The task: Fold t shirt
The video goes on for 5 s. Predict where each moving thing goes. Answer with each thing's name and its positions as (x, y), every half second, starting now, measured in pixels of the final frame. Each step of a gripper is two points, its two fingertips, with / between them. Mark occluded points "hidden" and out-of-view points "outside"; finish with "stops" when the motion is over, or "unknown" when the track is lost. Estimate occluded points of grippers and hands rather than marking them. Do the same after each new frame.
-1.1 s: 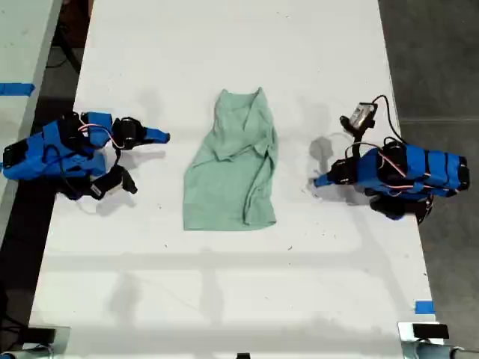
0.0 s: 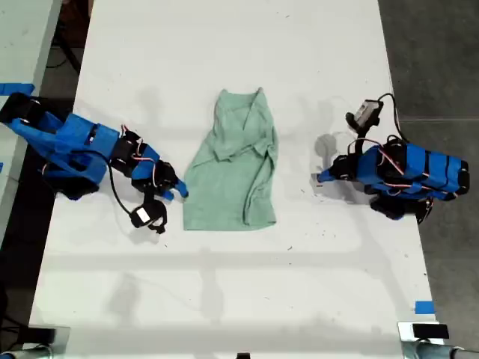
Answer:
robot's left gripper: (180, 199)/(187, 197) (187, 202)/(196, 202) (197, 205)/(198, 204) (180, 195)/(181, 195) (214, 203)/(214, 203) (229, 204)/(233, 204) (219, 195)/(229, 197) (178, 146)/(178, 146) (170, 151)/(170, 151) (165, 138)/(165, 138) (165, 142)/(166, 142)

